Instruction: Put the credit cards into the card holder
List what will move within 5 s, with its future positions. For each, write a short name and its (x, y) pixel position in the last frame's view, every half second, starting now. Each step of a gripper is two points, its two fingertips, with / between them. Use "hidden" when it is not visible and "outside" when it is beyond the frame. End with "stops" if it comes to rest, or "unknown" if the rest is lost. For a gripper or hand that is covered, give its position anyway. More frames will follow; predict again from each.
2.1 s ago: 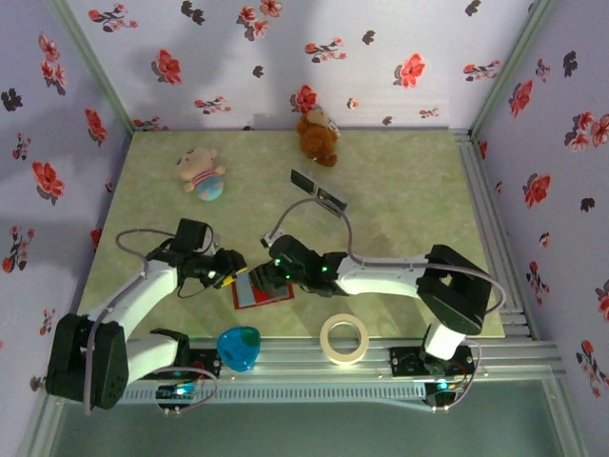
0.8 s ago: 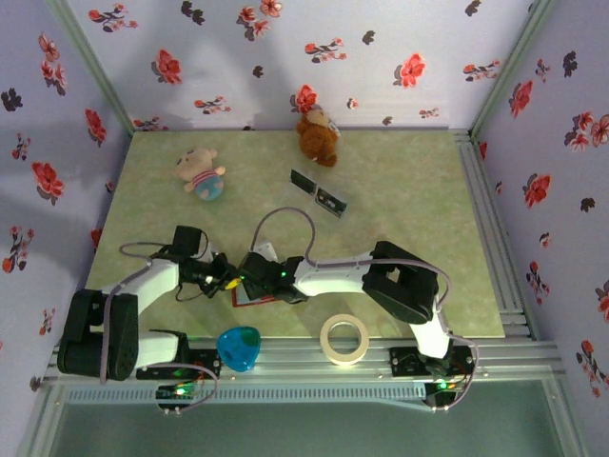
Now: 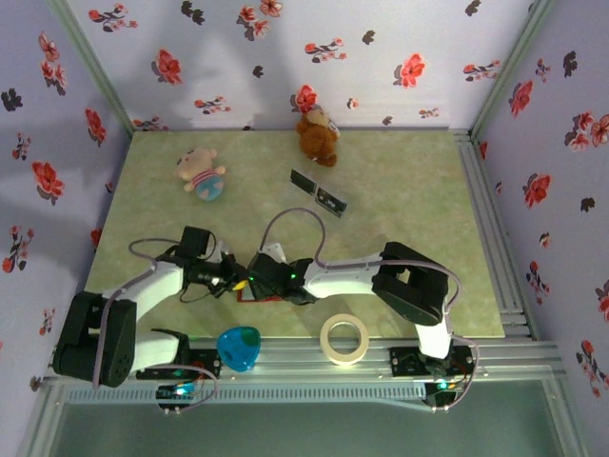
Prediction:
red card holder: (267, 284) (268, 284) (269, 284) (269, 284) (269, 283) (270, 282) (274, 280) (281, 277) stops
robot's left gripper: (250, 280)/(250, 280) (254, 281)/(255, 281) (256, 282)/(256, 281) (256, 281)/(257, 281) (256, 280)/(257, 280) (256, 280)/(257, 279) (258, 282)/(258, 282) (255, 290)/(256, 289) (258, 279)/(260, 278) (273, 271)/(273, 270) (272, 274)/(273, 274)
robot's right gripper: (260, 282)/(287, 272) (263, 282)/(289, 272) (259, 283)/(288, 272) (261, 281)/(290, 267) (266, 281)/(294, 268) (268, 280)/(297, 269) (277, 270)/(306, 263) (286, 267)/(314, 263) stops

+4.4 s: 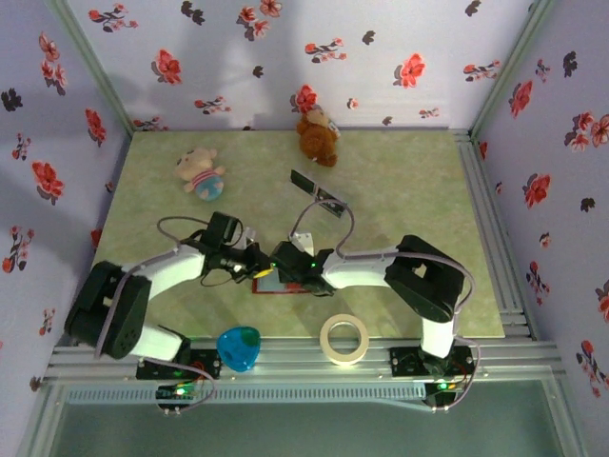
robot's left gripper: (272, 269)/(273, 269) (272, 274)/(273, 273) (272, 275)/(273, 275) (272, 277)/(273, 276) (265, 285)/(266, 285) (250, 286)/(259, 281) (241, 292)/(254, 284) (237, 298)/(251, 290) stops
robot's right gripper: (288, 266)/(312, 263) (289, 266)/(311, 263) (291, 268)/(314, 264) (292, 269)/(319, 264) (291, 268)/(320, 259) (289, 266)/(313, 259) (331, 219)/(353, 216) (334, 196)/(348, 190) (334, 204)/(344, 194) (341, 198)/(346, 192) (345, 195)/(348, 191)

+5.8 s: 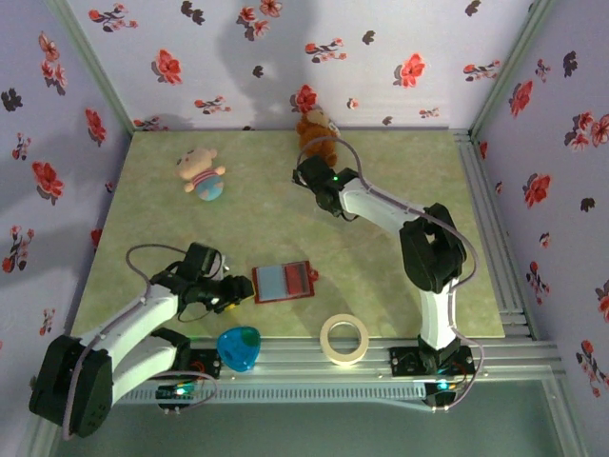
black patterned credit card: hidden hidden hidden hidden (339, 194) (333, 200) (323, 212) (321, 216) (324, 214) (327, 214) (333, 214)
robot's right gripper: (341, 201)/(355, 181) (348, 192)/(356, 179) (351, 184)/(351, 184) (344, 203)/(355, 188) (347, 174)/(368, 165) (326, 210)/(342, 206) (312, 219)/(333, 205) (324, 218)/(340, 200) (332, 204)/(338, 198) (332, 210)/(333, 209) (333, 214)/(333, 214)

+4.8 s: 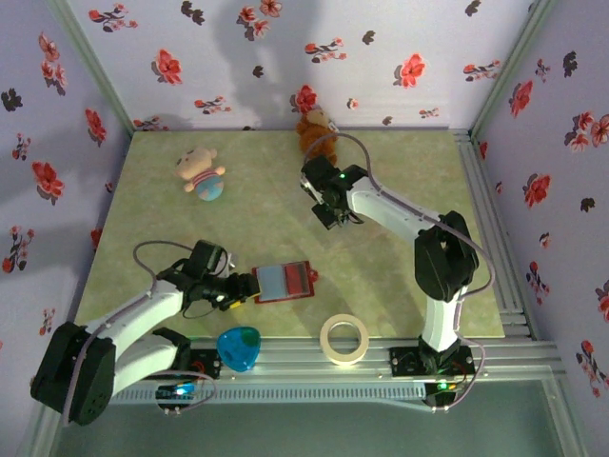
black patterned credit card: (332, 215) (335, 212) (316, 221) (296, 231) (281, 239) (283, 245) (285, 251) (287, 262) (289, 272) (290, 278) (288, 279)
robot's left gripper: (245, 299)/(260, 291) (248, 285)/(262, 277) (263, 274)/(273, 267) (280, 246)/(282, 240) (281, 239)/(281, 239) (285, 246)/(285, 246) (277, 256)/(279, 250) (250, 289)/(260, 280) (249, 296)/(256, 291) stops
robot's right gripper: (334, 214)/(334, 214) (333, 199)/(333, 199) (323, 244)/(323, 244) (303, 236)/(303, 236) (293, 242)/(293, 242) (290, 250)/(292, 250) (291, 256)/(291, 256) (299, 280)/(299, 280) (296, 279)/(296, 279) stops

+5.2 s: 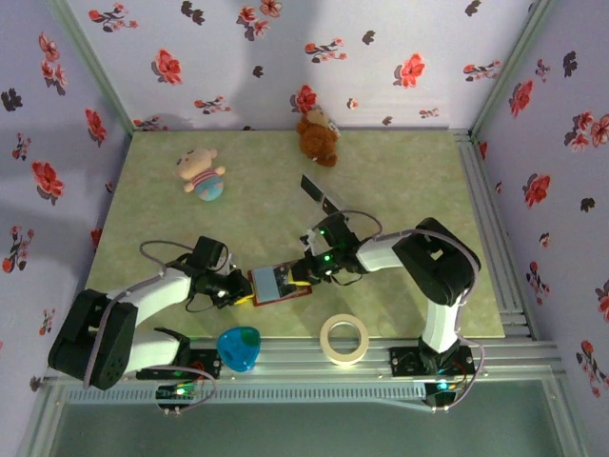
black patterned credit card: (287, 279) (285, 279) (284, 278) (285, 279) (281, 278) (280, 278) (281, 278) (281, 279) (278, 280) (273, 281) (267, 282)
robot's right gripper: (290, 281)/(290, 281) (286, 281)/(287, 281) (286, 280)/(287, 280) (287, 281)/(288, 281) (283, 280)/(285, 280) (282, 279)/(284, 279) (275, 283)/(281, 284) (284, 285)/(294, 284) (284, 286)/(287, 286) (277, 290)/(278, 290) (274, 291)/(277, 291)

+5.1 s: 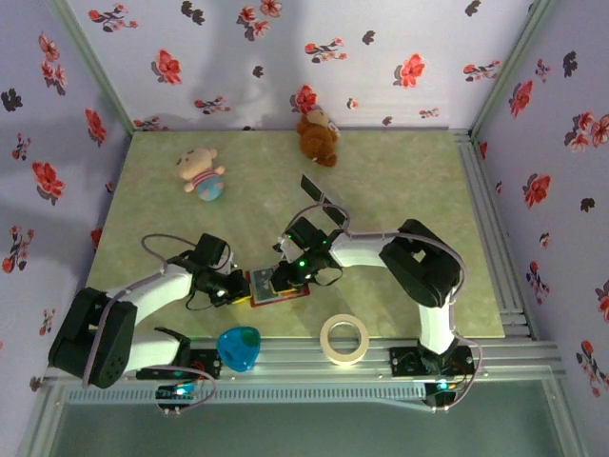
red card holder: (278, 284) (278, 283) (278, 283) (277, 282) (278, 281) (277, 281) (273, 281) (268, 281) stops
black patterned credit card: (266, 283) (266, 283) (266, 283) (266, 282) (267, 281) (266, 281) (263, 281) (258, 282) stops
robot's left gripper: (248, 296)/(251, 295) (248, 295)/(251, 294) (248, 294)/(252, 292) (248, 293)/(254, 290) (257, 277)/(259, 276) (257, 279)/(260, 277) (255, 283)/(261, 278) (244, 286)/(253, 280) (243, 286)/(255, 278) (243, 285)/(255, 277) (253, 279)/(259, 275)
robot's right gripper: (274, 291)/(278, 291) (277, 284)/(284, 283) (279, 284)/(280, 284) (275, 283)/(281, 283) (278, 277)/(286, 276) (277, 278)/(281, 278) (273, 279)/(274, 278) (268, 279)/(270, 278) (267, 279)/(269, 279) stops

